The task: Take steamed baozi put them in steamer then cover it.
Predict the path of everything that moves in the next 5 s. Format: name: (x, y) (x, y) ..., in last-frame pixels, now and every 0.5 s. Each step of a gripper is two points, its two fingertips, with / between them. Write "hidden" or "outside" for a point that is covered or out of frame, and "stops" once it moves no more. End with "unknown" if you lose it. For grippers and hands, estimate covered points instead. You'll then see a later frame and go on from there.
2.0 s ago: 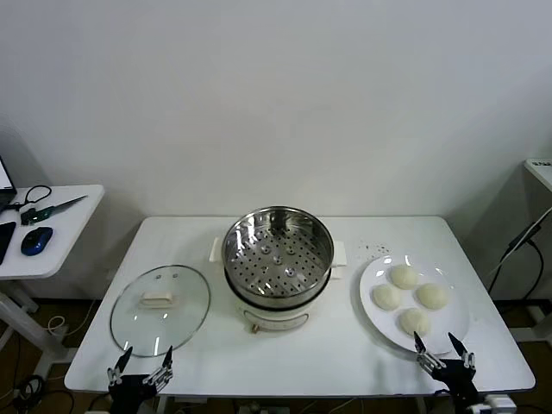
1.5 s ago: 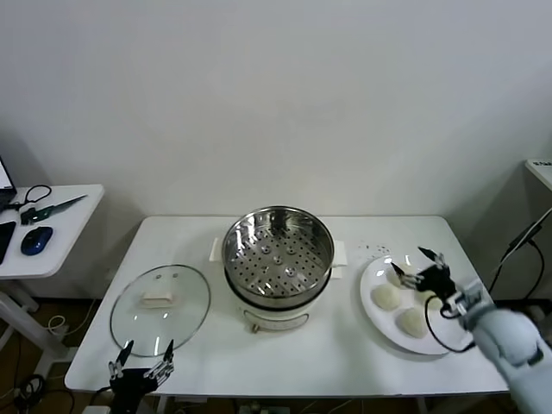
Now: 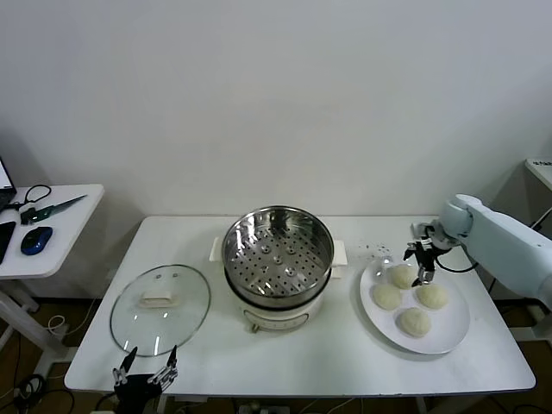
white baozi: (404, 276) (402, 276) (399, 249) (346, 213) (304, 216) (293, 224) (282, 232) (276, 237) stops
robot's right gripper: (402, 262)/(408, 289) (400, 265)/(405, 288) (388, 229)/(397, 252) (318, 197)/(343, 215) (275, 221)/(302, 228) (264, 235)/(290, 240) (263, 227)/(294, 233) (333, 203)/(356, 227) (382, 252)/(393, 281) (385, 277)/(392, 306) (382, 283)/(387, 311)

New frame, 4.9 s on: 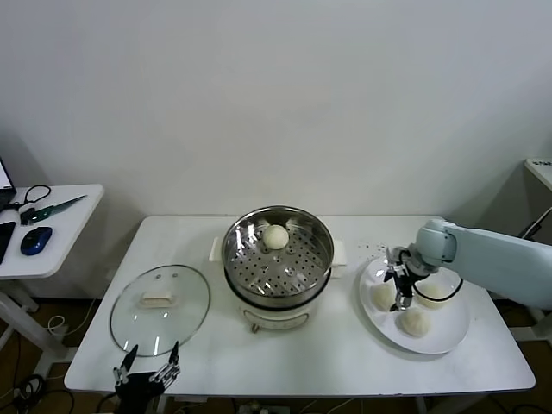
white baozi: (386, 297) (386, 295) (373, 248) (306, 241) (259, 244) (250, 255) stops
white baozi: (415, 322) (415, 322) (415, 322) (415, 322) (415, 322) (415, 322) (415, 322) (415, 322) (415, 322) (417, 322) (410, 301)
robot's left gripper: (137, 348)/(177, 345) (136, 348)/(176, 344) (140, 344)/(179, 340) (142, 337)/(181, 334) (140, 340)/(180, 337) (140, 340)/(180, 337) (140, 339)/(180, 336) (140, 337)/(180, 334) (140, 340)/(180, 336) stops
robot's right gripper: (383, 283)/(388, 312) (383, 282)/(386, 307) (360, 231)/(366, 257) (283, 212)/(289, 240) (250, 239)/(256, 265) (245, 246)/(250, 274) (275, 227)/(282, 257) (377, 249)/(387, 281) (410, 297)/(419, 330) (414, 306)/(422, 339) (410, 308)/(418, 338)

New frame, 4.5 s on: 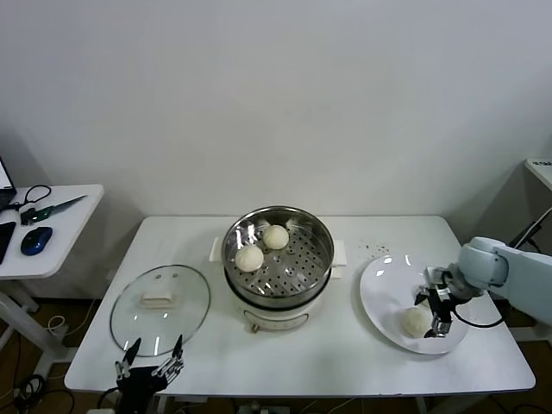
white baozi: (417, 322) (410, 301) (403, 280) (376, 243) (326, 258) (289, 275) (279, 284) stops
robot's left gripper: (140, 342)/(180, 338) (140, 342)/(180, 338) (141, 343)/(181, 339) (138, 341)/(178, 338) (133, 338)/(174, 334) (131, 337)/(172, 333) (130, 337)/(172, 333) (132, 337)/(173, 333) (132, 333)/(173, 330) (132, 336)/(173, 332) (130, 339)/(172, 335)
robot's right gripper: (414, 306)/(422, 339) (410, 308)/(418, 338) (405, 300)/(414, 326) (360, 222)/(380, 245) (293, 242)/(324, 253) (272, 279)/(302, 283) (260, 287)/(294, 289) (286, 244)/(320, 254) (395, 225)/(420, 253) (437, 270)/(451, 301) (438, 277)/(448, 306)

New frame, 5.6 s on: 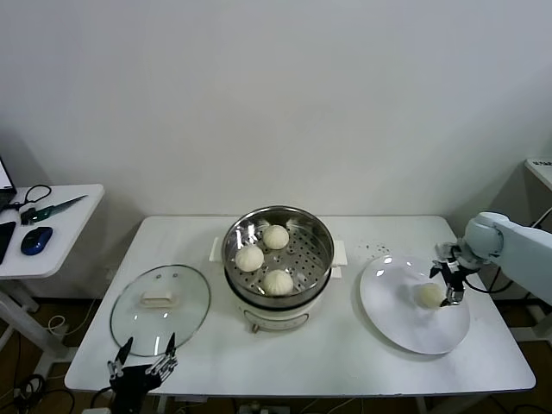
white baozi: (430, 295) (430, 294) (423, 269) (350, 219) (311, 243) (307, 255) stops
robot's left gripper: (132, 341)/(173, 336) (132, 341)/(173, 336) (133, 339)/(174, 335) (137, 336)/(177, 332) (136, 333)/(176, 330) (135, 332)/(176, 328) (131, 333)/(172, 328) (126, 330)/(167, 324) (118, 308)/(160, 303) (113, 293)/(156, 292) (103, 292)/(149, 296)
robot's right gripper: (429, 279)/(439, 308) (427, 283)/(435, 307) (417, 260)/(425, 284) (348, 210)/(357, 236) (307, 233)/(316, 259) (306, 245)/(313, 270) (302, 242)/(310, 272) (303, 186)/(299, 217) (372, 141)/(348, 164) (426, 172)/(394, 185) (443, 269)/(410, 274)

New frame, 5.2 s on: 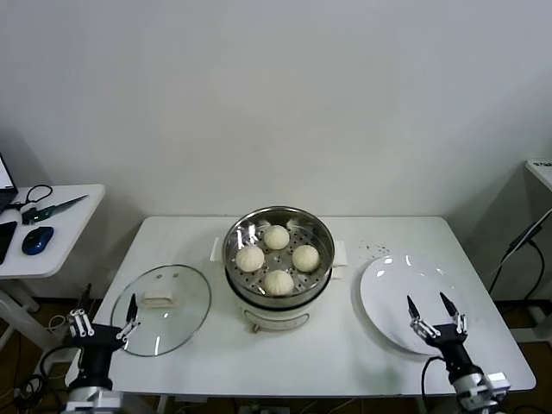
glass lid with white handle: (160, 310) (160, 310) (160, 310) (160, 310) (159, 307) (154, 297) (150, 287) (183, 274) (225, 260) (268, 245) (288, 249)
robot's left gripper: (89, 289)/(134, 297) (115, 294)/(139, 310) (133, 294)/(146, 311) (140, 285)/(150, 302) (147, 284)/(153, 296) (150, 289)/(151, 292) (145, 277)/(146, 279) (126, 232)/(128, 233) (175, 208)/(176, 211) (248, 212)/(248, 214) (277, 220)/(277, 222)
robot's right gripper: (442, 291)/(409, 294) (432, 320)/(399, 319) (431, 332)/(398, 330) (430, 335)/(397, 332) (429, 335)/(396, 332) (426, 334)/(393, 331) (428, 334)/(395, 330) (429, 334)/(395, 331) (431, 328)/(396, 325) (434, 325)/(400, 323) (439, 325)/(404, 322)

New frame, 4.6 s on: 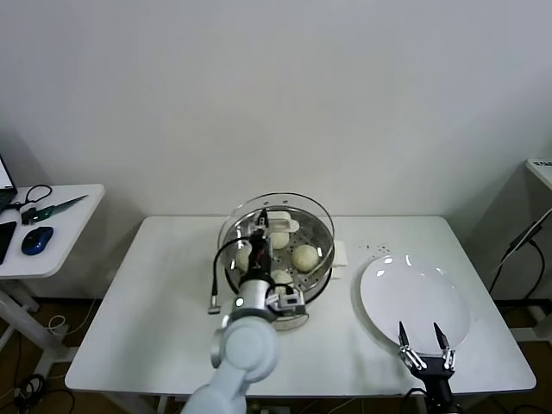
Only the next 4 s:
glass lid with white handle: (276, 242) (291, 250) (280, 251) stops
robot's left gripper: (257, 212)/(258, 214) (278, 222)/(279, 224) (273, 224)/(273, 226) (271, 226)/(271, 228) (272, 228)/(272, 231) (266, 227)/(270, 245) (219, 223)/(245, 245) (168, 264)/(205, 273) (156, 295)/(192, 298)

